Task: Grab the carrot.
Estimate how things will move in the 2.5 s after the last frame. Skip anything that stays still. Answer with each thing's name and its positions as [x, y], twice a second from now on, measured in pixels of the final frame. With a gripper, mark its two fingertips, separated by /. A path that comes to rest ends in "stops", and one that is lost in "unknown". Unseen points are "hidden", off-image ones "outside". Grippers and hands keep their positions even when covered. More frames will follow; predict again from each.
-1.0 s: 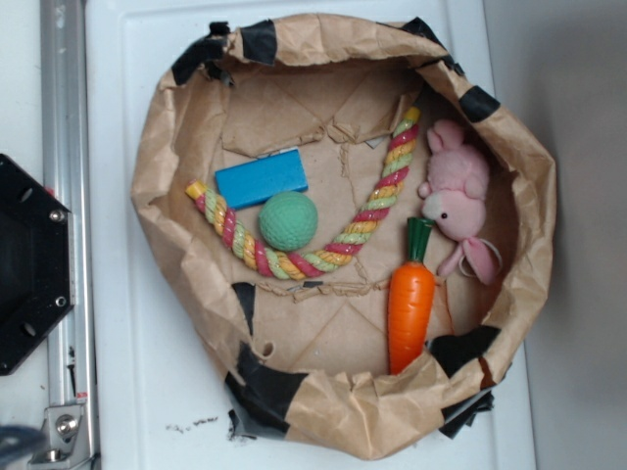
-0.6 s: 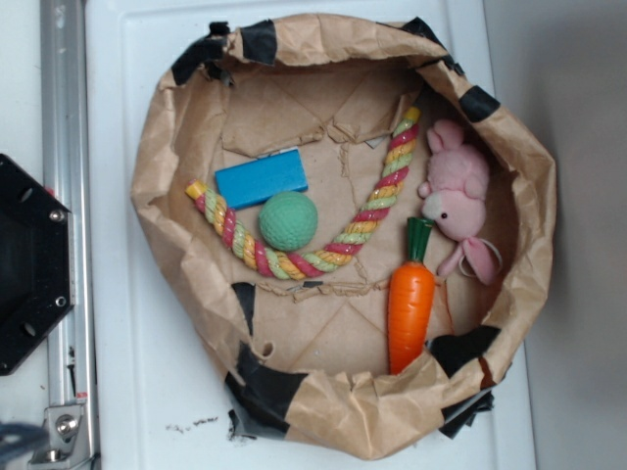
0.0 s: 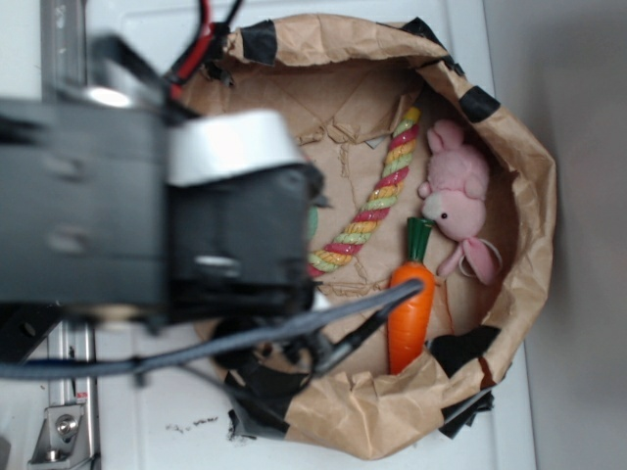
orange toy carrot: [411, 300] [411, 300] [411, 300] [413, 289] [333, 241] [304, 217]
multicolored twisted rope: [312, 225] [312, 225] [312, 225] [315, 227] [313, 217] [312, 212]
robot's right gripper: [200, 202]/[271, 305] [321, 220]/[394, 291] [376, 276]/[443, 335] [376, 303]/[426, 348] [352, 212]/[383, 288] [351, 173]/[364, 271]

